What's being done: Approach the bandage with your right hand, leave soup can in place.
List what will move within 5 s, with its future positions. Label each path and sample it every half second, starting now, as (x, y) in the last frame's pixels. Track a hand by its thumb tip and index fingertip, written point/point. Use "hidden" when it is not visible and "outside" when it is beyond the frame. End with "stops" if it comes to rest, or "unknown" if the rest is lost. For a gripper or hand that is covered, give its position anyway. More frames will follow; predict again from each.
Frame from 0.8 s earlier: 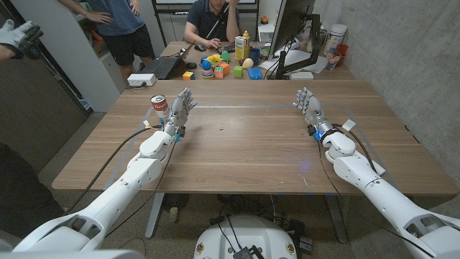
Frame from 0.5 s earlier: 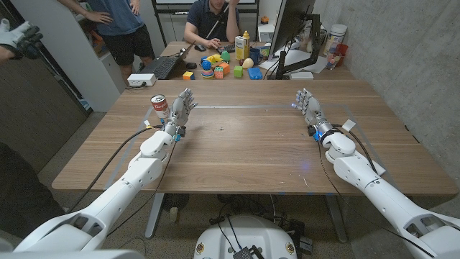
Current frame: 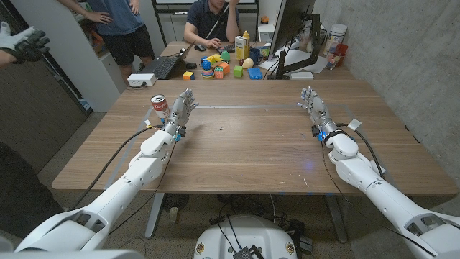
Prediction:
right robot hand: (298, 104)/(303, 89) (313, 97)/(315, 83) (318, 92)/(320, 78) (323, 88)/(325, 72) (332, 89)/(336, 70) (356, 96)/(360, 78) (372, 109)/(374, 86) (367, 121)/(368, 100) (362, 134)/(361, 113) (362, 143)/(361, 122) (361, 152)/(360, 131)
gloved human hand: (4, 22)/(34, 28) (3, 40)/(41, 41) (25, 47)/(48, 45) (47, 55)/(55, 49) (53, 65)/(58, 58) (24, 76)/(34, 69) (6, 84)/(14, 77) (7, 94)/(16, 86) (8, 103)/(18, 95) (7, 112)/(17, 104) (8, 118)/(18, 111)

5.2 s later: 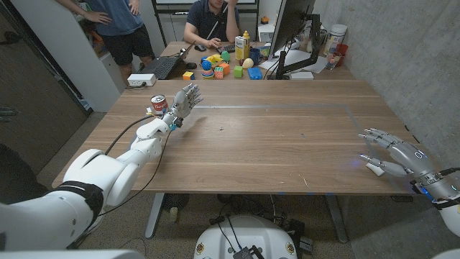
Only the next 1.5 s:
right robot hand: (360, 155)/(359, 135) (357, 161)/(355, 141) (357, 164)/(356, 146) (358, 166)/(356, 147)
gloved human hand: (9, 119)/(19, 112) (12, 126)/(22, 119) stops

